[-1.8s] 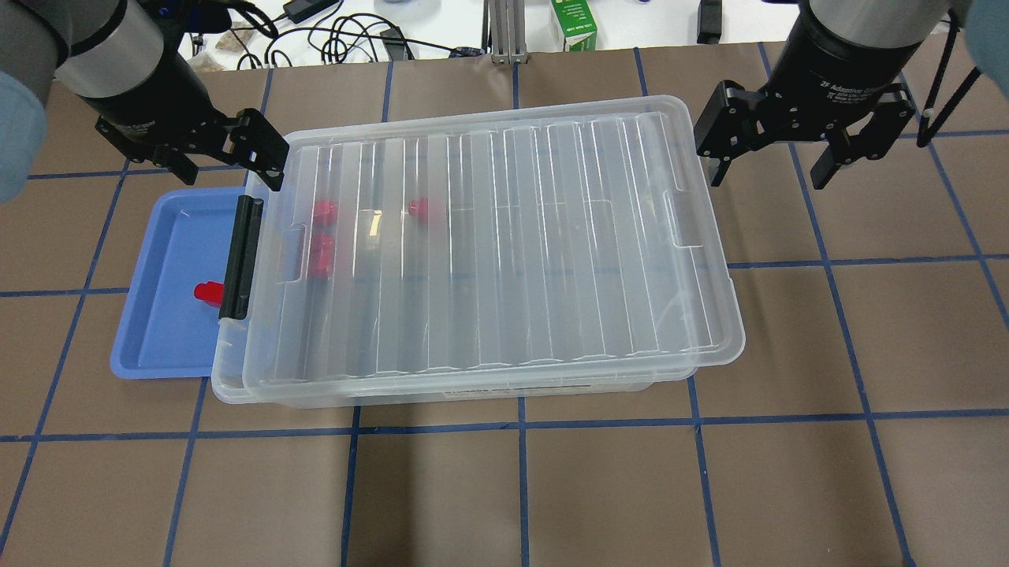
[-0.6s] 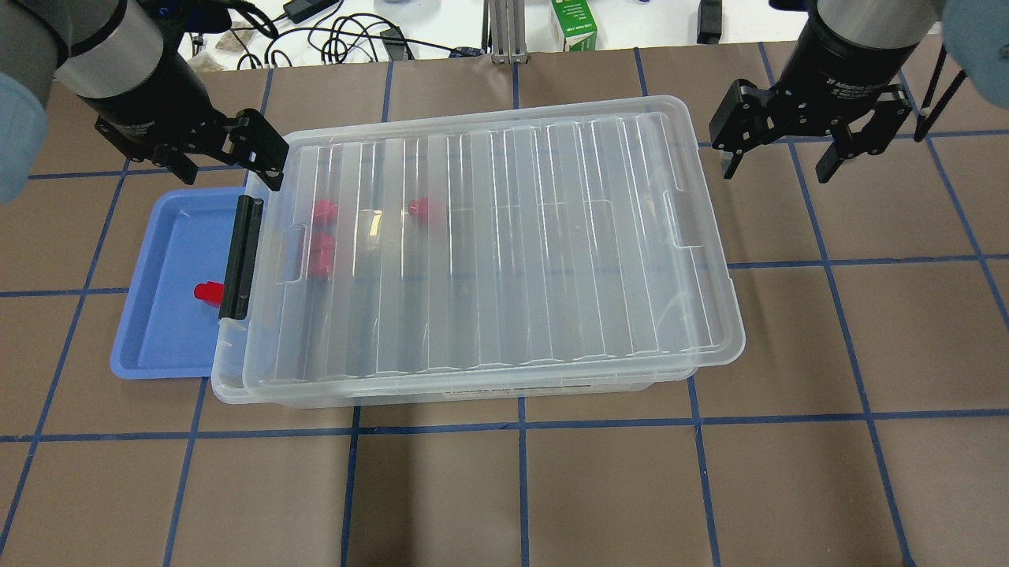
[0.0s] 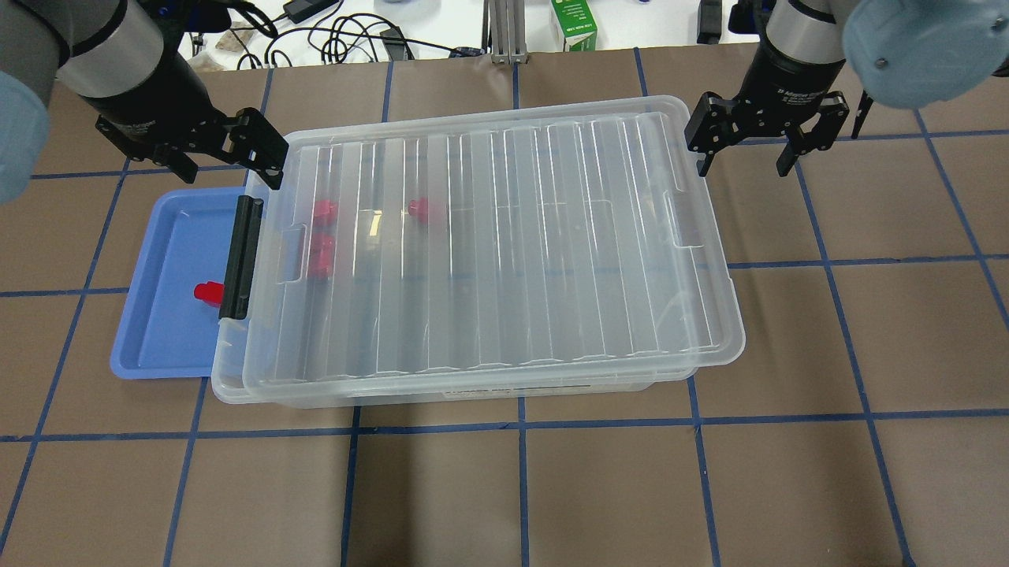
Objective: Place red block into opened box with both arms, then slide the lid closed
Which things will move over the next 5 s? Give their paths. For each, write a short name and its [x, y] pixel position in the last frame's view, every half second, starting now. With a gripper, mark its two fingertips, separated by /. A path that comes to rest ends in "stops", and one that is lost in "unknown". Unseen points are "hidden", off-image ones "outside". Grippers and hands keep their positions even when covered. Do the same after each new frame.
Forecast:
clear plastic lid: [489, 246] [489, 246] [489, 246] [503, 245] [529, 244] [558, 242] [586, 240] [608, 240] [615, 240] [621, 241] [624, 241]
robot's right gripper: [704, 171]/[778, 171] [691, 177]/[758, 176] [689, 182]/[754, 181] [703, 181]/[767, 179] [733, 177]/[797, 175] [761, 174]/[825, 172] [787, 173]/[851, 170] [814, 174]/[877, 171] [819, 175]/[882, 171] stops

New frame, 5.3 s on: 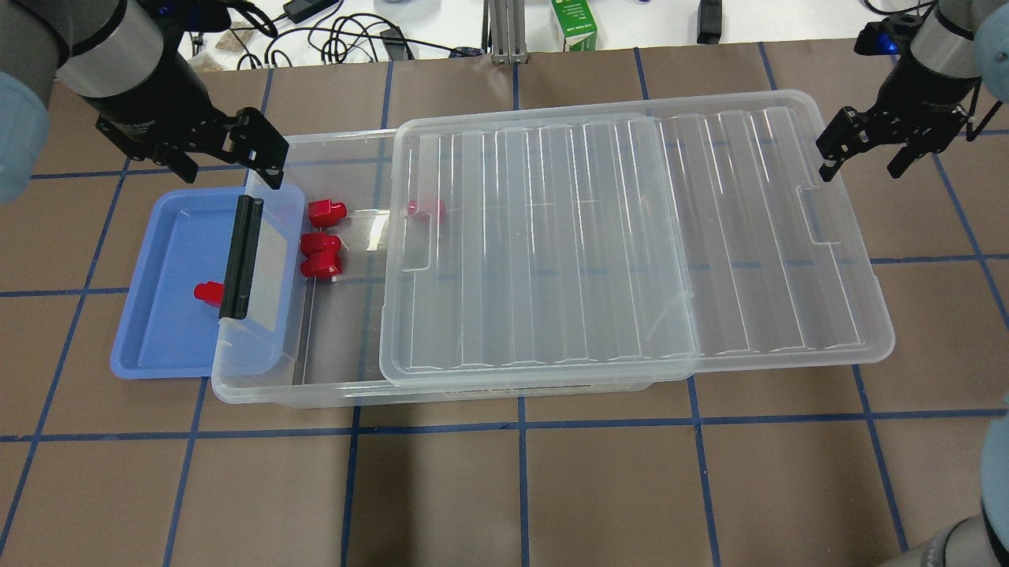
robot's left gripper: [198, 175]/[276, 181] [198, 175]/[276, 180] [195, 173]/[274, 178] [155, 161]/[232, 168] [135, 165]/[208, 167] [119, 171]/[192, 173] [83, 202]/[149, 182] [118, 257]/[170, 221] [155, 310]/[196, 267] [172, 320]/[208, 276] [192, 311]/[224, 265]
robot's right gripper: [826, 176]/[890, 173] [827, 176]/[891, 173] [828, 175]/[892, 172] [833, 176]/[898, 172] [837, 172]/[903, 169] [854, 155]/[927, 151] [863, 154]/[954, 155] [833, 170]/[926, 167] [888, 179]/[977, 176] [915, 183]/[1005, 180] [923, 180]/outside

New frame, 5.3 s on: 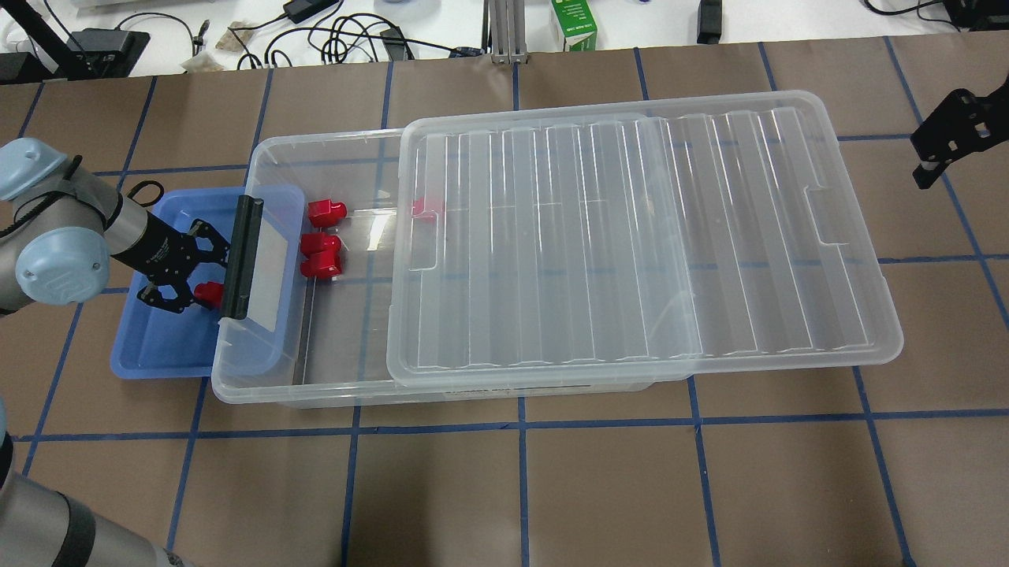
red block: [211, 294] [200, 267] [220, 224] [259, 169] [307, 232] [318, 270] [323, 279] [342, 310] stops
robot's left gripper: [206, 307]/[234, 267] [213, 288]/[226, 271] [152, 218]/[169, 201] [243, 175]/[267, 162] [300, 239]/[325, 233] [313, 277]/[336, 272] [320, 286]/[343, 282] [296, 265]/[351, 256] [245, 190]/[317, 178] [190, 159]/[276, 150] [188, 151]/[273, 144]
robot's right gripper: [922, 181]/outside [923, 182]/outside [927, 176]/outside [932, 173]/outside [930, 175]/outside [930, 175]/outside [930, 173]/outside [930, 174]/outside [929, 174]/outside [923, 175]/outside [896, 182]/[973, 181]

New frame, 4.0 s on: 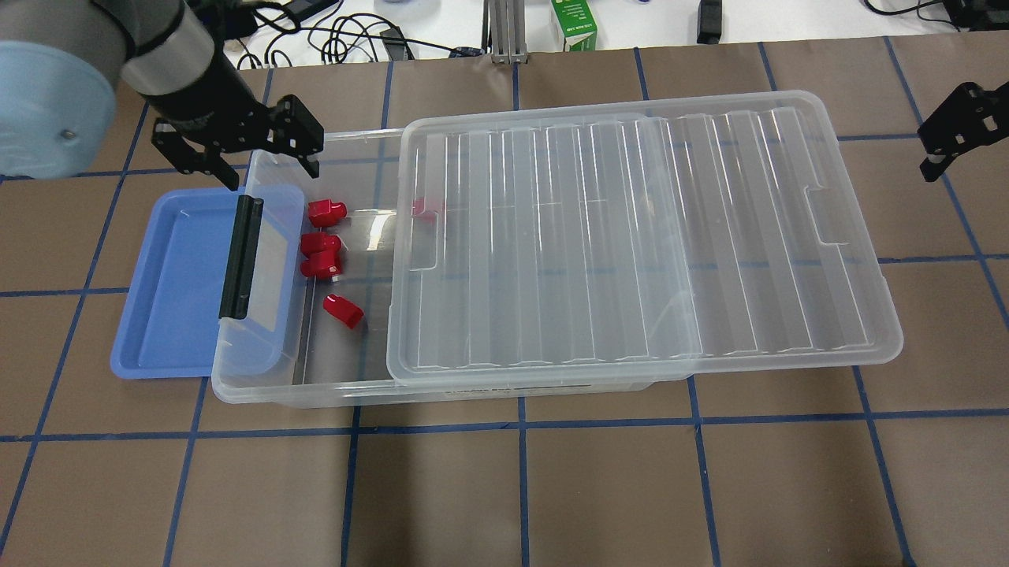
clear plastic lid: [632, 241] [632, 241] [632, 241] [632, 241] [631, 241] [615, 241] [583, 242] [539, 245] [520, 246] [510, 247] [500, 247]
robot's left gripper: [239, 184]/[313, 172] [188, 158]/[274, 149] [188, 151]/[273, 144] [180, 150]/[266, 142] stops
robot's right gripper: [929, 174]/outside [922, 175]/outside [893, 184]/[970, 183] [870, 203]/[941, 203] [861, 210]/[930, 210] [843, 206]/[911, 209] [809, 202]/[878, 207] [767, 200]/[835, 207] [740, 202]/[808, 209] [724, 204]/[792, 211] [731, 183]/[801, 190]

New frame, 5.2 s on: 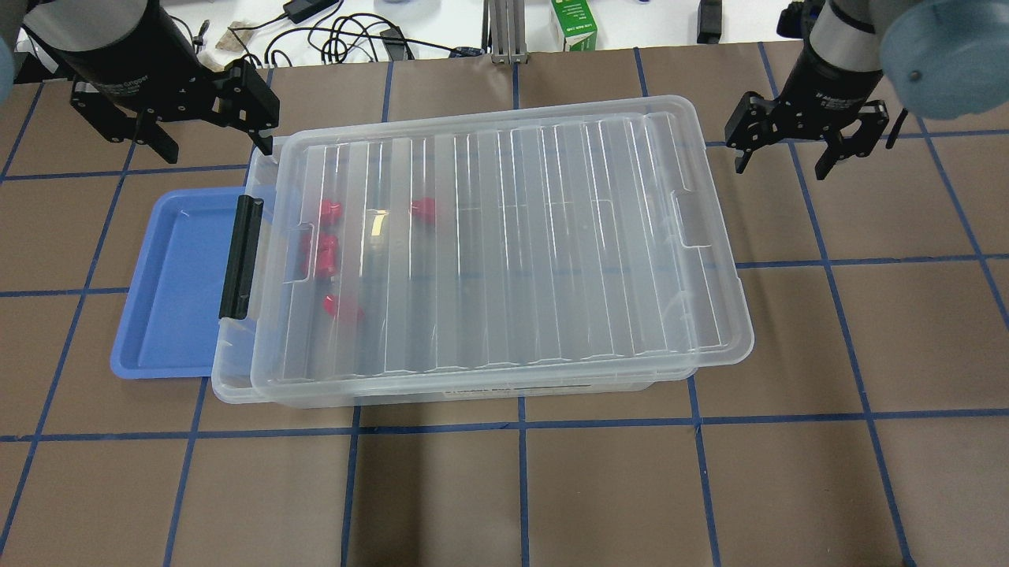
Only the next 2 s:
robot's right gripper: [741, 169]/[814, 175] [773, 153]/[862, 160] [744, 188]/[837, 192] [726, 219]/[818, 226] [716, 219]/[807, 224]

